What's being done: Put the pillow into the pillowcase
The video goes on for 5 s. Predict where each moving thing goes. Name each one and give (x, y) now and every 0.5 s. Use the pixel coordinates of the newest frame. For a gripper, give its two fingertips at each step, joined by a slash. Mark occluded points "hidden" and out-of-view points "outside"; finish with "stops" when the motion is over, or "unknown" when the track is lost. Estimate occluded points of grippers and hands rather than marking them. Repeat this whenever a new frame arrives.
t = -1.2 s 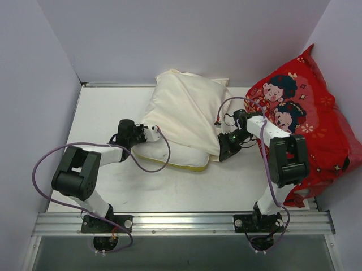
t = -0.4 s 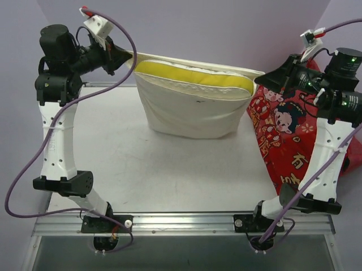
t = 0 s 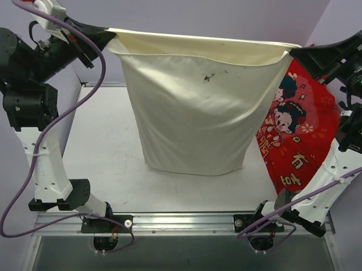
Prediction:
cream pillowcase: (199, 96) (190, 84) (187, 87) (168, 89) (126, 89) (120, 112) (124, 120) (139, 127) (159, 145) (140, 151) (129, 150)
robot's left gripper: (109, 28)/(109, 28) outside outside outside outside (63, 101)/(63, 101) (75, 119)/(96, 122) (139, 127)/(145, 130) (177, 147)/(181, 156) (121, 150)/(131, 154) (84, 147)/(98, 151)
robot's right gripper: (298, 48)/(298, 48) (324, 31)/(324, 31) (323, 24)/(323, 24) (313, 5)/(313, 5) outside (246, 86)/(262, 86) (236, 109)/(252, 106) (238, 120)/(254, 117) (227, 128)/(240, 128) (209, 165)/(220, 162) (183, 152)/(193, 145)

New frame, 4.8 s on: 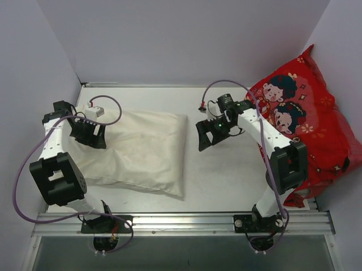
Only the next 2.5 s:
cream pillowcase: (128, 151) (134, 146) (142, 141) (149, 135) (149, 137) (168, 124)
robot's left gripper: (93, 142)/(106, 147) (92, 156)/(104, 159) (136, 128)/(147, 133) (112, 140)/(124, 145) (99, 157)/(110, 162) (118, 141)/(131, 145)
robot's right gripper: (200, 150)/(211, 145) (168, 167)/(178, 161) (216, 134)/(230, 132) (209, 164)/(219, 157) (211, 165)/(223, 157) (233, 144)/(249, 140)

